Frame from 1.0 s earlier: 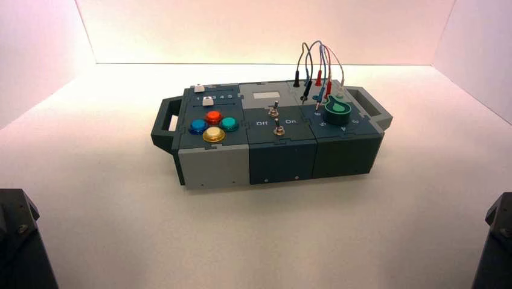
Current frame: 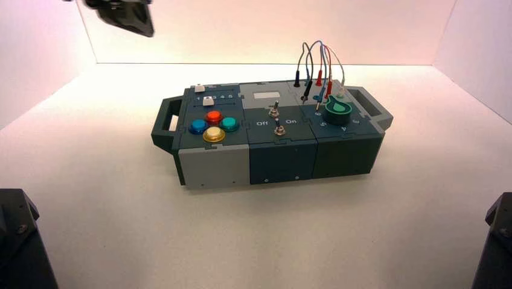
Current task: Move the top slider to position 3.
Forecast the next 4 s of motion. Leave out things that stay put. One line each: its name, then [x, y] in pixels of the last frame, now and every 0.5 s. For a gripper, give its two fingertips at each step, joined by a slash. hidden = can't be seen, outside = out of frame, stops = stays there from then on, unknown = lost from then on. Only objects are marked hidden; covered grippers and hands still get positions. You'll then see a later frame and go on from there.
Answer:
white slider knob: [199, 88] [199, 88] [199, 88] [199, 88] [201, 88] [206, 88] [211, 87] [213, 87] [215, 87]
black robot gripper: [149, 37]/[153, 35] [176, 73]/[180, 71] [190, 84]/[193, 82] [192, 85]/[195, 85] [194, 89]/[198, 87] [199, 89]/[202, 87] [204, 88]/[208, 86] stops

